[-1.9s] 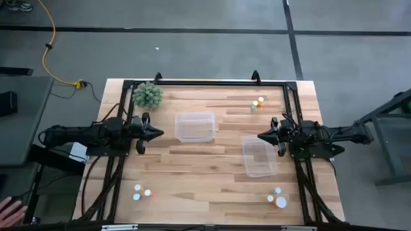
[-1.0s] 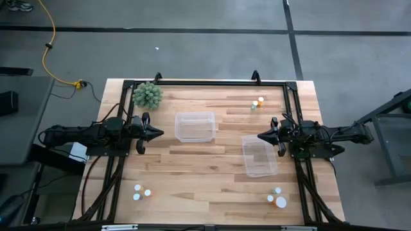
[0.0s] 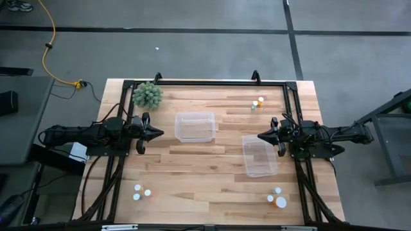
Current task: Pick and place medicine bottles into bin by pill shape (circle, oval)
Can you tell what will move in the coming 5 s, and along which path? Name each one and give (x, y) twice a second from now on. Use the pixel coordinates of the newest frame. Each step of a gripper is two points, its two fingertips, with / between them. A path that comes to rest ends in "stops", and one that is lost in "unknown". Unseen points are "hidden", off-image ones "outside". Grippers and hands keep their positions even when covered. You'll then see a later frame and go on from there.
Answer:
robot's left gripper: (164, 133)/(164, 134) (164, 133)/(164, 134) (164, 133)/(164, 134) (164, 133)/(164, 134) (164, 133)/(164, 134) (164, 133)/(164, 134) (164, 133)/(164, 134) (164, 133)/(164, 134) (164, 133)/(164, 133) (161, 125)/(161, 125) (158, 107)/(158, 107)
robot's right gripper: (257, 136)/(257, 136) (257, 136)/(257, 136) (257, 136)/(257, 136) (257, 136)/(257, 136) (257, 136)/(257, 136) (257, 136)/(257, 136) (257, 136)/(257, 136) (257, 136)/(257, 136) (260, 128)/(260, 128) (279, 102)/(279, 102) (268, 94)/(268, 94)

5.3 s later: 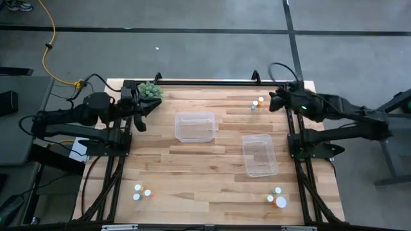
orange medicine bottle with white cap: (260, 102) (260, 102) (260, 102) (260, 102) (260, 102) (260, 102) (260, 102) (260, 102) (262, 95) (252, 97) (253, 120)
robot's right gripper: (269, 93)/(275, 91) (266, 91)/(274, 91) (258, 96)/(267, 97) (257, 99)/(265, 100) (258, 99)/(264, 100) (258, 99)/(265, 100) (259, 100)/(264, 101) (259, 100)/(264, 101) (264, 92)/(267, 93) (253, 96)/(255, 95) (258, 120)/(260, 117)

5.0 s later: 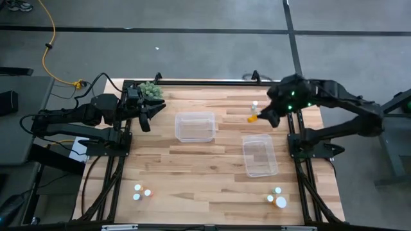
orange medicine bottle with white cap: (253, 118) (260, 147) hidden hidden hidden hidden hidden hidden hidden (260, 145) (260, 145)
robot's right gripper: (258, 118)/(259, 115) (264, 144)/(267, 142) (261, 144)/(265, 143) (259, 142)/(263, 141) (259, 143)/(263, 142) (257, 144)/(264, 142) (253, 135)/(260, 131) (234, 109)/(237, 102) (223, 111)/(224, 104) (228, 111)/(229, 102) (228, 108)/(228, 106)

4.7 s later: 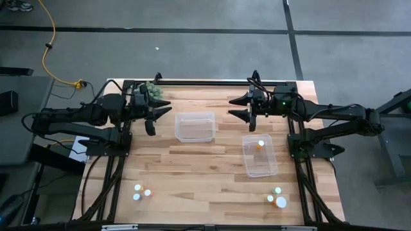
robot's left gripper: (171, 103)/(172, 107) (171, 103)/(172, 108) (171, 103)/(173, 113) (172, 107)/(173, 120) (165, 145)/(160, 159) (151, 182)/(145, 195) (139, 192)/(137, 206) (134, 195)/(135, 208) (135, 194)/(138, 207) (136, 194)/(138, 205) (136, 194)/(138, 202)
robot's right gripper: (228, 111)/(229, 103) (228, 107)/(228, 106) (228, 107)/(228, 107) (228, 107)/(228, 107) (228, 107)/(228, 107) (229, 108)/(229, 108) stops

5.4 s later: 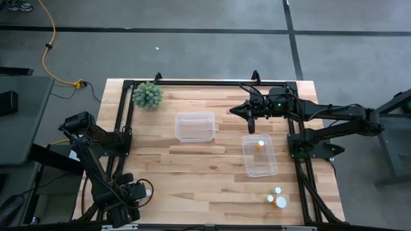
purple medicine bottle with white cap: hidden hidden (150, 180) (170, 138) (195, 108) (206, 106) (207, 114) hidden hidden hidden hidden
robot's left gripper: (136, 194)/(137, 202) (136, 199)/(137, 204) (133, 200)/(132, 205) (167, 129)/(168, 134) (191, 101)/(192, 106) (201, 103)/(202, 109) (202, 112)/(201, 118) (202, 117)/(200, 122) (193, 102)/(194, 107) (181, 121)/(182, 125) (181, 120)/(181, 124)

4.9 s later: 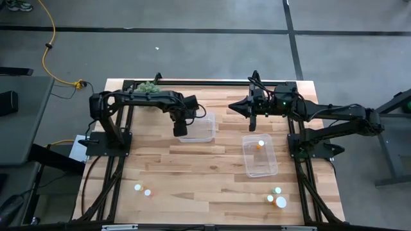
robot's left gripper: (181, 121)/(182, 125) (181, 120)/(181, 125) (181, 116)/(181, 124) (191, 97)/(193, 107) (185, 95)/(186, 105) (186, 95)/(186, 105) (186, 95)/(186, 105) (187, 101)/(186, 111) stops
robot's right gripper: (228, 106)/(228, 106) (228, 107)/(228, 107) (228, 107)/(228, 107) (228, 107)/(228, 107) (228, 107)/(228, 107) (228, 107)/(228, 107) (228, 107)/(228, 107) (228, 104)/(228, 104) (239, 92)/(242, 89) (248, 93)/(256, 93) (251, 101)/(258, 100)

